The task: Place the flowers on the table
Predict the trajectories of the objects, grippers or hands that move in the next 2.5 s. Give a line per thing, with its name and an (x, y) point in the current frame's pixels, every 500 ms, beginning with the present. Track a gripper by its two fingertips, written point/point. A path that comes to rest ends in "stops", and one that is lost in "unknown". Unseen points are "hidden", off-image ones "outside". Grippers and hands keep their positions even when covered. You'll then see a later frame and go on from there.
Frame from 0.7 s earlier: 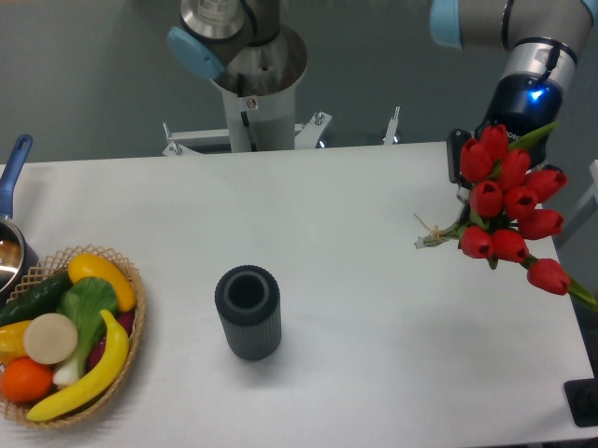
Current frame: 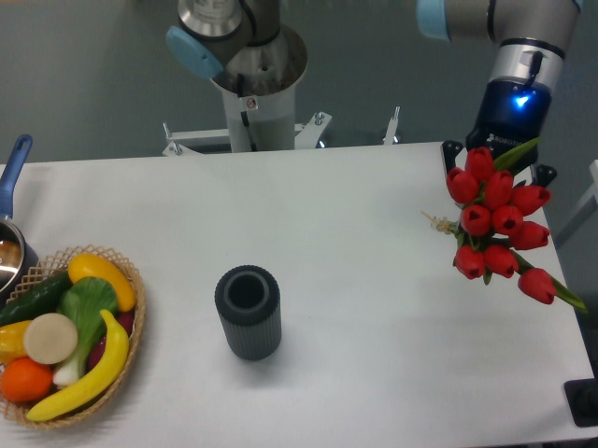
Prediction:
red tulip bouquet: (498, 222) (452, 273) (398, 316) (381, 329) (367, 324) (367, 324)
gripper: (490, 234)/(462, 226) (466, 252)/(440, 247) (415, 302)/(392, 293) (404, 315)/(381, 304) (446, 298)/(393, 279) (515, 242)/(456, 223)

